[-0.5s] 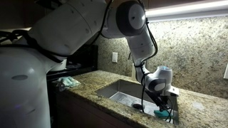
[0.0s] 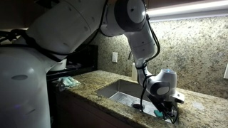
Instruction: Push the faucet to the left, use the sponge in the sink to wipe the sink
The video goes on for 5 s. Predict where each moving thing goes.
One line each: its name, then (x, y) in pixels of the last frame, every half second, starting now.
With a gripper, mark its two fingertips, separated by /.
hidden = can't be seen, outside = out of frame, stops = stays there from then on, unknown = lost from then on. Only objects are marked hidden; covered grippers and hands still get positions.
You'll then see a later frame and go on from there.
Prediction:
teal and yellow sponge: (163, 114) (163, 114) (162, 113) (162, 109) (162, 109) (162, 108) (162, 108) (162, 108) (159, 107) (151, 104) (142, 101)
gripper: (165, 119)/(165, 119) (162, 122)/(162, 122) (163, 117)/(163, 117) (161, 106)/(161, 105) (163, 107)/(162, 107) (165, 103)/(165, 102) (164, 105)/(164, 105) (161, 108)/(161, 108) (158, 107)/(158, 107) (152, 104)/(152, 104) (142, 101)/(142, 101)

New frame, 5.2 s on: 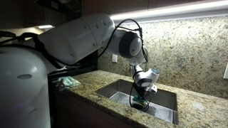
teal and yellow sponge: (139, 100) (129, 98) (120, 95) (124, 97) (128, 99) (134, 103) (135, 104) (131, 103) (125, 100) (119, 98) (122, 100)
gripper: (138, 100)/(138, 100) (125, 97)/(125, 97) (118, 96)/(118, 96) (119, 96)/(119, 96) (125, 99)/(125, 99) (134, 104)/(134, 103) (134, 104)/(134, 104) (130, 102)/(130, 101) (122, 99)/(122, 99) (118, 99)/(118, 99) (118, 101)/(118, 101)

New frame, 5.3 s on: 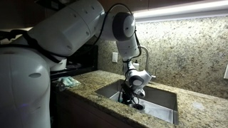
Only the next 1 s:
teal and yellow sponge: (125, 102) (138, 108) (157, 116)
gripper: (122, 104)/(122, 104) (133, 110)/(133, 110) (154, 118)/(154, 118)

